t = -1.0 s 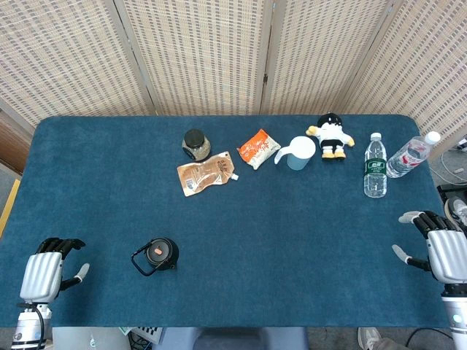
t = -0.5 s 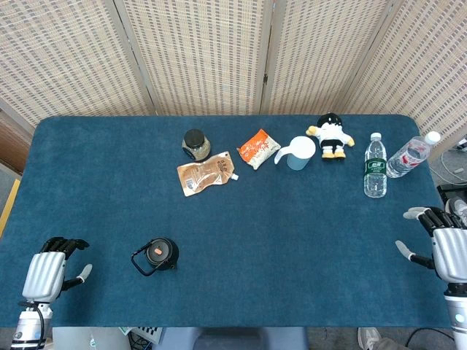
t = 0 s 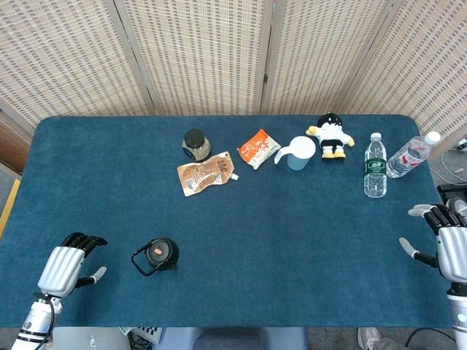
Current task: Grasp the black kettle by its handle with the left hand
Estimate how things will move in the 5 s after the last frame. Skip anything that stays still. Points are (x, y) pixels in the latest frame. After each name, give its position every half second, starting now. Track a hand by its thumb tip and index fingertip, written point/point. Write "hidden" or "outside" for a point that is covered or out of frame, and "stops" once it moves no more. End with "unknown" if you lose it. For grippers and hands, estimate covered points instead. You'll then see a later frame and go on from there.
black kettle: (159, 254) (159, 254) (159, 254) (160, 253) (166, 247) (167, 245) (167, 245) (167, 245) (167, 245) (167, 247) (165, 251)
left robot hand: (105, 268)/(107, 243) (124, 273)/(131, 244) (136, 274)/(146, 244) (142, 271)/(152, 242) (148, 266)/(157, 236) (144, 269)/(152, 241) (149, 275)/(154, 246) (151, 277)/(156, 251) (152, 279)/(158, 255) (153, 282)/(159, 259) (158, 284)/(160, 263)
right robot hand: (400, 238)/(409, 212) (401, 241)/(410, 214) (403, 242)/(412, 216) (406, 244)/(415, 218) (410, 245)/(419, 219) (408, 244)/(417, 218) (407, 244)/(416, 218) (408, 245)/(418, 219) (409, 246)/(418, 219) (410, 246)/(419, 220) (412, 246)/(422, 220)

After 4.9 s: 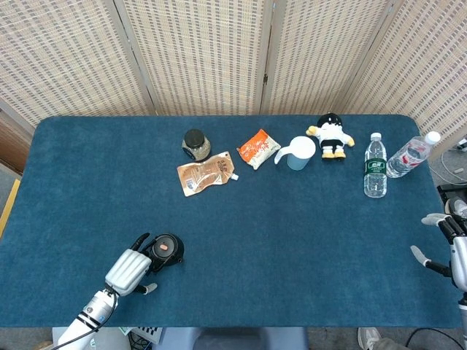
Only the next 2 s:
black kettle: (166, 250) (164, 254) (159, 257) (154, 259) (146, 255)
left robot hand: (156, 285)/(160, 263) (167, 282)/(159, 261) (171, 273)/(155, 259) (162, 256)/(146, 250) (150, 245)/(137, 242)

